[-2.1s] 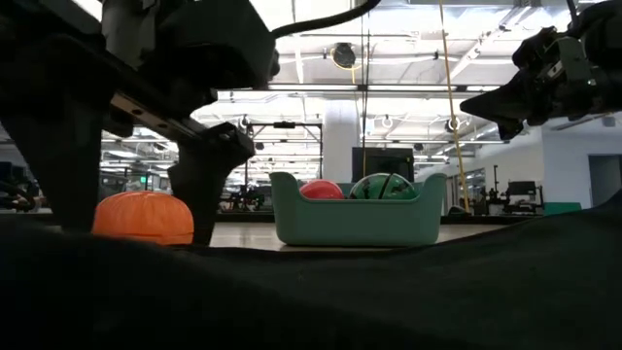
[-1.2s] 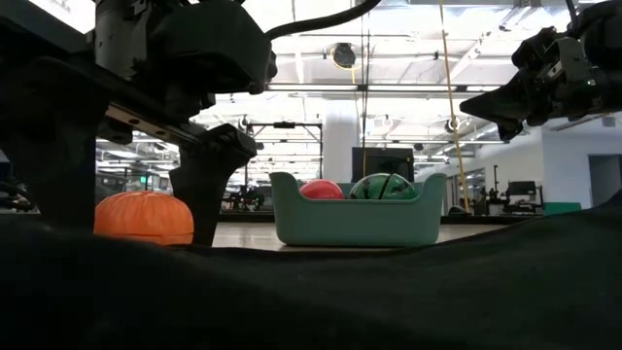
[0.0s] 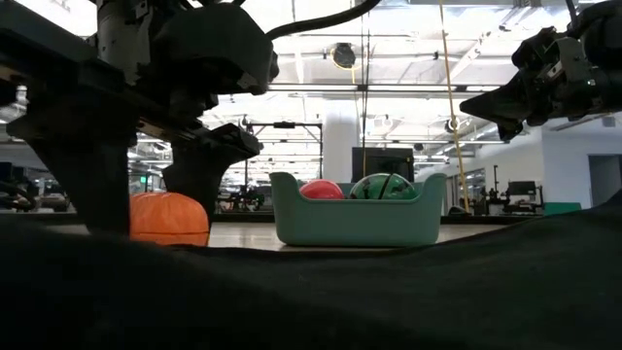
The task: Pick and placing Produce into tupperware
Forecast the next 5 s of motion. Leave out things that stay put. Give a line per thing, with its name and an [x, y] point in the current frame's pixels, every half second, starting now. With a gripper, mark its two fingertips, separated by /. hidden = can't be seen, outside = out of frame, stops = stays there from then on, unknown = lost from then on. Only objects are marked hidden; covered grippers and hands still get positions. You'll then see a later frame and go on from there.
orange toy pumpkin: [158, 227] [149, 160] [195, 194] [233, 221] [234, 221] [234, 221] [234, 221] [235, 221] [235, 221] [235, 213] [235, 204]
robot's left gripper: [184, 257]/[100, 258] [188, 188]/[114, 172] [228, 67]/[178, 34] [229, 62]/[183, 28] [230, 125]/[209, 89] [242, 160]/[206, 134] [253, 195]/[224, 178] [254, 238]/[222, 236] [259, 239]/[225, 241] [259, 239]/[225, 240] [259, 238]/[237, 237]

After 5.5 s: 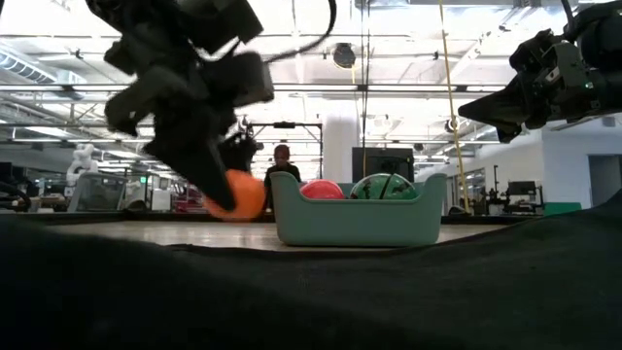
orange toy pumpkin: [234, 194] [237, 111] [233, 66] [228, 61] [219, 182] [189, 215] [162, 218] stops
robot's left gripper: [260, 213]/[235, 209] [256, 126]/[237, 114] [259, 81]/[245, 67] [248, 66]/[233, 51] [230, 39]/[215, 20] [225, 41]/[209, 22] [224, 43]/[208, 23] [224, 43]/[208, 23] [223, 43]/[208, 23] [224, 42]/[209, 22] [217, 12]/[209, 1]

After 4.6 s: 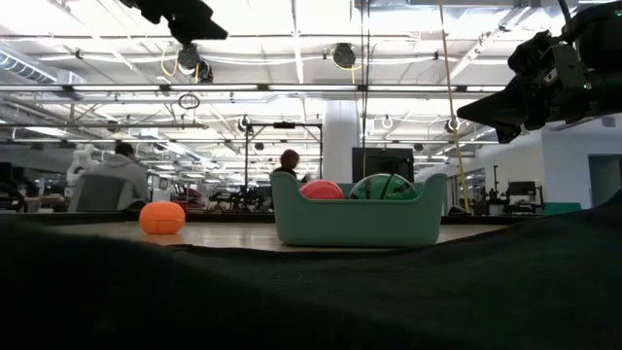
robot's left gripper: [227, 35]/[212, 15] [214, 11]/[208, 2] [207, 18]/[207, 17] [196, 81]/[196, 81] [184, 107]/[182, 104] [179, 145]/[165, 137] [175, 180]/[157, 184] [177, 190]/[157, 186] [174, 209]/[153, 211] [174, 227]/[149, 235] [176, 228]/[152, 237]

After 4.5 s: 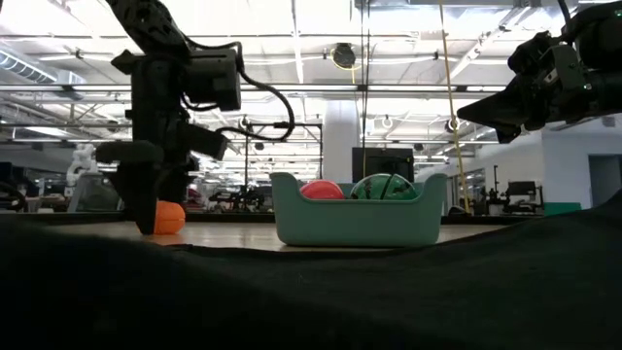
orange toy pumpkin: [162, 218] [162, 218] [164, 216] [161, 213] [167, 177] [181, 120] [190, 77] [188, 57] [186, 47] [186, 44] [201, 44]
robot's left gripper: [174, 227]/[149, 235] [176, 228]/[152, 237] [172, 229]/[157, 235] [169, 228]/[153, 234] [180, 197]/[164, 199] [192, 137]/[176, 133] [199, 95]/[185, 86] [198, 73]/[183, 62] [196, 62]/[181, 50] [194, 63]/[180, 50] [203, 61]/[191, 49]

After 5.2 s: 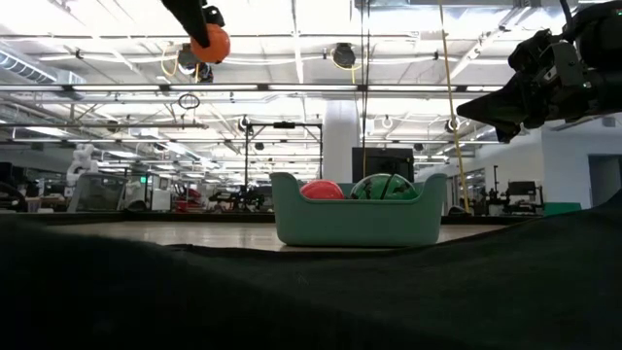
orange toy pumpkin: [210, 44] [250, 56] [288, 44] [326, 32] [354, 25] [374, 46] [391, 89] [386, 115] [374, 126] [370, 124] [369, 124]
robot's left gripper: [217, 62]/[207, 49] [257, 76]/[247, 60] [308, 54]/[300, 34] [347, 27]/[337, 2] [367, 40]/[352, 16] [391, 67]/[369, 49] [414, 98]/[403, 84] [407, 123]/[388, 121] [401, 129]/[375, 135] [398, 126]/[370, 128] [379, 151]/[344, 148]

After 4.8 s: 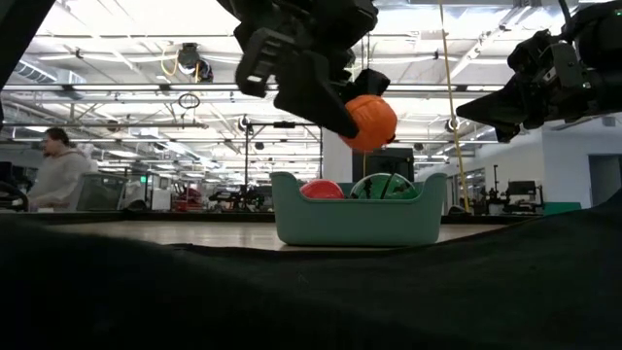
orange toy pumpkin: [367, 122] [372, 127] [378, 122] [359, 136] [357, 150] [357, 173] [358, 179] [359, 179] [357, 182] [352, 189] [348, 196]
green plastic bin: [358, 211] [358, 211] [358, 211] [358, 211] [358, 211] [351, 211] [348, 211] [348, 211] [346, 211] [342, 211] [339, 211]
red toy fruit: [321, 200] [321, 200] [321, 200] [321, 200] [321, 200] [313, 202] [311, 202] [311, 202] [309, 202] [305, 202] [300, 202]
robot's left gripper: [387, 135]/[356, 132] [388, 148]/[358, 150] [397, 131]/[370, 131] [377, 148]/[348, 143] [374, 164]/[345, 160] [371, 186]/[343, 187] [373, 193]/[345, 196] [371, 195]/[344, 197] [366, 206]/[332, 209] [368, 204]/[334, 211] [365, 156]/[335, 163]

